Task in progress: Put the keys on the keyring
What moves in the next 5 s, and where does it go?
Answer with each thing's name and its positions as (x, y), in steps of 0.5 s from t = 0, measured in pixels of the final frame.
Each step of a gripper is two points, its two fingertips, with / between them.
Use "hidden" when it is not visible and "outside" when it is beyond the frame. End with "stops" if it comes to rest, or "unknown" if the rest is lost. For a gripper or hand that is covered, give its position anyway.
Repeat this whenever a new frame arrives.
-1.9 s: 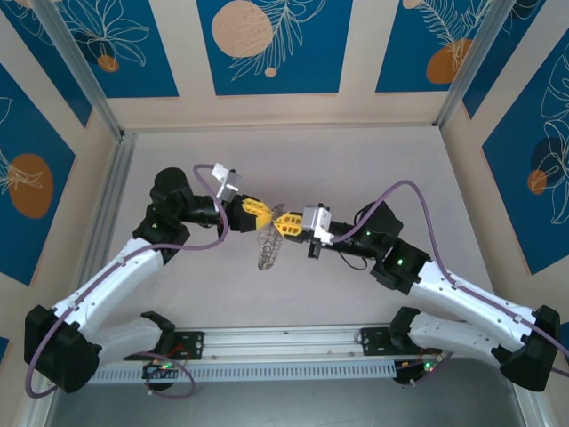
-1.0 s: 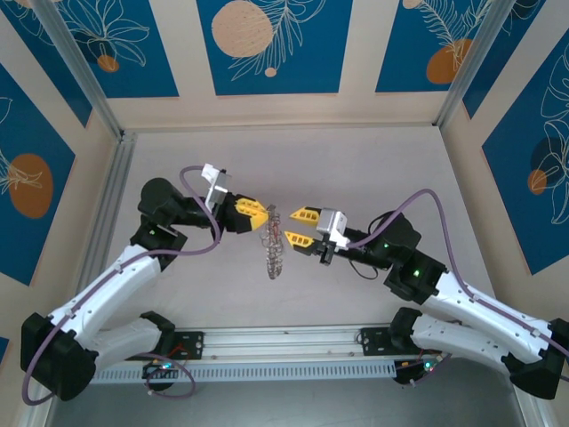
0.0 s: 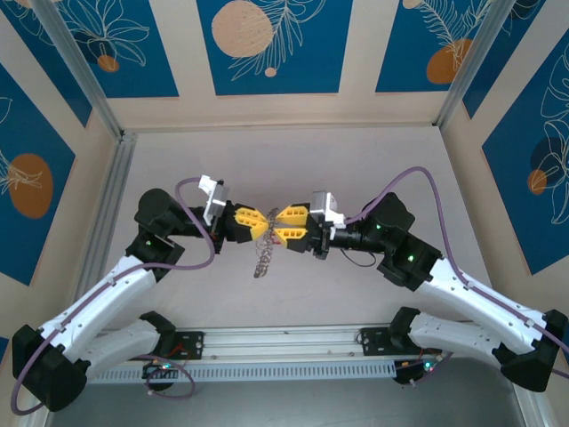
metal disc with keyrings: (267, 242) (269, 244) (274, 240) (278, 236) (270, 240) (271, 241) (274, 242) (277, 243) stops
key with red tag: (275, 238) (274, 237) (277, 232) (280, 228) (274, 230) (275, 230) (278, 233) (281, 236) stops
robot's left gripper: (268, 225)/(268, 225) (268, 223)/(268, 224) (270, 222)/(270, 223) (260, 218)/(261, 229) (265, 213)/(267, 223) (268, 220)/(269, 224) (270, 223)/(270, 223) (273, 226)/(273, 226) stops
robot's right gripper: (275, 230)/(276, 219) (271, 226)/(272, 221) (274, 221)/(274, 221) (278, 215)/(278, 215) (271, 219)/(271, 219) (271, 221)/(271, 221) (274, 223)/(274, 223) (276, 228)/(276, 228) (279, 226)/(279, 224) (279, 229)/(279, 226) (279, 234)/(280, 227)

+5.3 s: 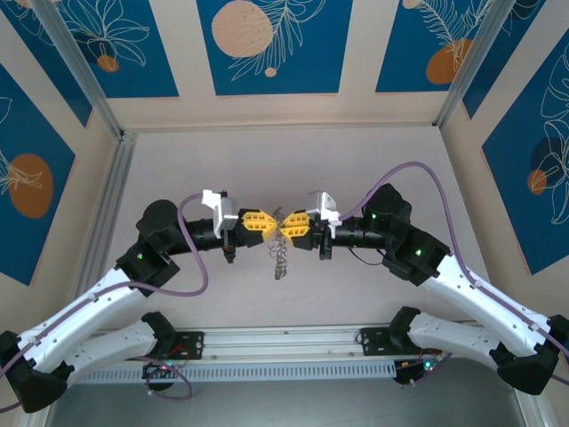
metal disc with keyrings: (279, 243) (279, 245) (279, 246) (278, 248) (279, 248) (275, 250) (276, 244) (283, 241) (289, 289) (295, 307) (298, 310)
key with red tag: (284, 236) (284, 236) (285, 236) (286, 236) (286, 234) (289, 234) (288, 233) (291, 229) (307, 276) (309, 283) (308, 280)
key with lilac tag: hidden hidden hidden hidden hidden hidden hidden hidden (264, 304) (268, 324) (269, 334)
robot's left gripper: (275, 223)/(275, 223) (277, 222)/(277, 223) (269, 208)/(272, 220) (272, 218)/(275, 233) (276, 226)/(277, 227) (278, 225)/(278, 226) (278, 224)/(278, 224) (278, 220)/(279, 220) (279, 217)/(279, 218) (268, 208)/(268, 208) (251, 214)/(254, 216)
robot's right gripper: (281, 230)/(281, 226) (283, 229)/(283, 228) (284, 231)/(284, 230) (283, 233)/(283, 233) (282, 234)/(282, 233) (284, 231)/(284, 231) (284, 231)/(285, 226) (287, 233)/(289, 225) (290, 232)/(291, 227) (299, 221)/(309, 208) (300, 256)/(313, 250)

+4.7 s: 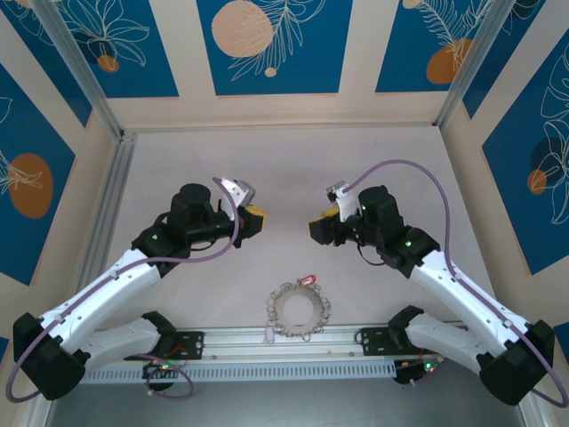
metal disc with keyrings: (298, 310) (298, 310) (298, 310) (298, 310) (298, 310) (293, 297) (286, 281) (281, 266) (280, 259) (279, 252) (279, 265)
key with red tag: (308, 280) (308, 280) (308, 281) (309, 282) (309, 283) (298, 269) (284, 251) (272, 237) (274, 237) (276, 237) (278, 230)
key with lilac tag: (269, 334) (269, 334) (269, 334) (269, 334) (269, 334) (275, 328) (282, 321) (287, 311) (289, 294) (290, 277) (279, 305)
robot's left gripper: (265, 214)/(267, 216) (242, 220)/(245, 222) (236, 224)/(239, 226) (235, 224)/(238, 226) (233, 223)/(236, 225) (234, 224)/(237, 225) (246, 225)/(249, 228) (249, 217)/(252, 225) (258, 228)/(259, 238) (275, 241)/(275, 249) (275, 243)/(275, 248)
robot's right gripper: (308, 224)/(321, 216) (293, 266)/(305, 260) (296, 281)/(306, 275) (296, 282)/(303, 278) (297, 283)/(302, 280) (297, 274)/(297, 274) (284, 253)/(284, 253) (278, 241)/(278, 241) stops

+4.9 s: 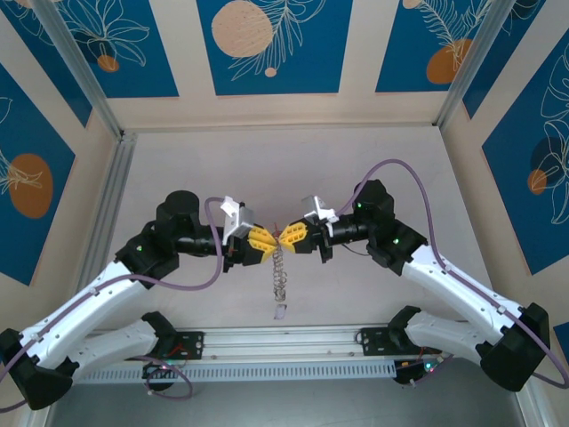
key with lilac tag: (280, 310) (275, 284) (292, 286) (282, 288) (275, 296) (287, 291) (293, 309) (296, 310) (300, 308) (303, 302) (298, 297)

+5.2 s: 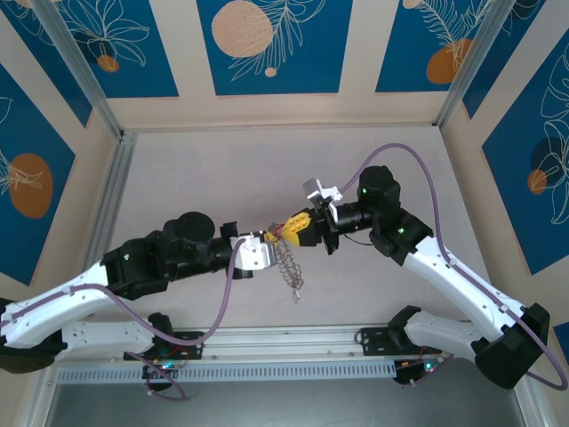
metal disc with keyrings: (285, 257) (283, 249) (284, 246) (282, 249) (281, 250) (286, 245) (286, 249) (283, 253) (285, 254) (278, 251) (279, 260)
key with red tag: (279, 230) (279, 222) (280, 220) (279, 219) (276, 220) (277, 224) (278, 233) (279, 237) (280, 247) (271, 244) hidden
key with lilac tag: (296, 295) (284, 286) (288, 284) (285, 289) (279, 294) (290, 288) (292, 285) (283, 282) (293, 286) (280, 288) (283, 294)
robot's left gripper: (275, 242)/(276, 242) (280, 233)/(280, 233) (277, 233)/(277, 233) (281, 234)/(281, 234) (284, 237)/(284, 237) (258, 225)/(262, 237) (273, 220)/(278, 236) (277, 224)/(281, 240) (279, 233)/(279, 234) (271, 231)/(271, 232) (276, 246)/(276, 246)
robot's right gripper: (283, 233)/(283, 233) (282, 223)/(282, 223) (283, 221)/(283, 221) (281, 222)/(281, 222) (281, 219)/(281, 219) (287, 220)/(287, 220) (285, 229)/(285, 229) (282, 233)/(282, 233) (282, 231)/(282, 231) (282, 232)/(282, 224) (288, 243)/(287, 234)

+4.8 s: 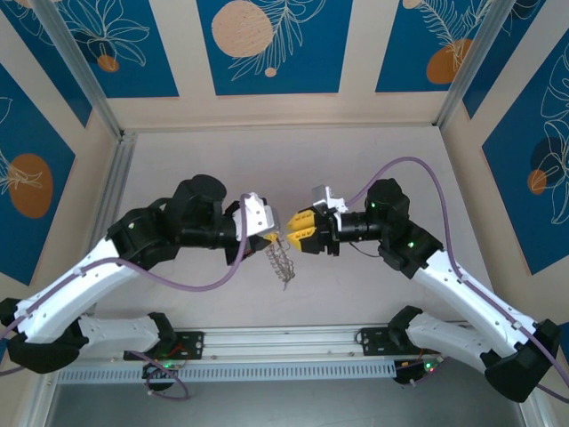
metal disc with keyrings: (278, 252) (279, 273) (280, 272) (282, 271) (283, 269) (284, 264) (284, 264) (287, 262) (292, 254) (297, 243) (294, 248)
key with red tag: hidden hidden hidden hidden (274, 259) (275, 257) (275, 254) (275, 252) (279, 249) stops
key with lilac tag: (286, 284) (279, 310) (282, 308) (285, 307) (287, 306) (282, 308) (288, 311) (297, 308) (304, 292) (304, 274) (304, 286)
robot's left gripper: (274, 235)/(274, 235) (276, 254)/(276, 254) (276, 255)/(276, 255) (276, 255)/(276, 256) (275, 242)/(276, 254) (279, 243)/(280, 252) (273, 241)/(274, 247) (276, 245)/(276, 246) (279, 243)/(279, 243) (284, 242)/(284, 242) (283, 236)/(284, 243)
robot's right gripper: (287, 237)/(287, 228) (288, 251)/(288, 242) (284, 259)/(283, 251) (280, 257)/(280, 257) (282, 249)/(282, 249) (283, 246)/(283, 246) (285, 245)/(285, 245) (284, 243)/(284, 243) (283, 237)/(283, 237) stops

